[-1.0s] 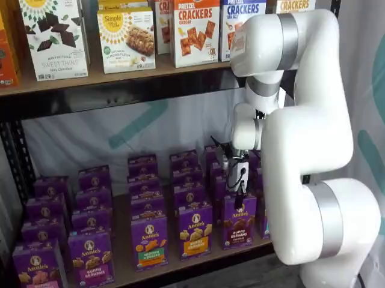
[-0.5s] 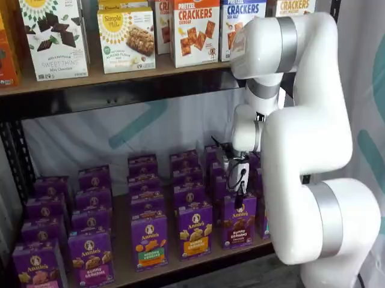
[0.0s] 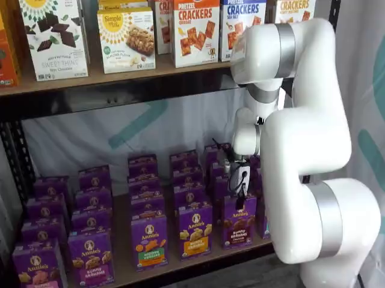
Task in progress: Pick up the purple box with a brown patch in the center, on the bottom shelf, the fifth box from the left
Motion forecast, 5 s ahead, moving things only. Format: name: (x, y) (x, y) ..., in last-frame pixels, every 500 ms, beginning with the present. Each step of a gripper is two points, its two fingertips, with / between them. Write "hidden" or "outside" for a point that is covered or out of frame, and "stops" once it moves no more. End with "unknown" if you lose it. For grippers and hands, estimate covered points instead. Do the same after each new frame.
gripper: (239, 210)/(236, 200) (240, 214)/(236, 203) (240, 217)/(236, 206) (240, 220)/(236, 208) (239, 221)/(236, 210) (238, 220)/(236, 211) (238, 219)/(236, 212) stops

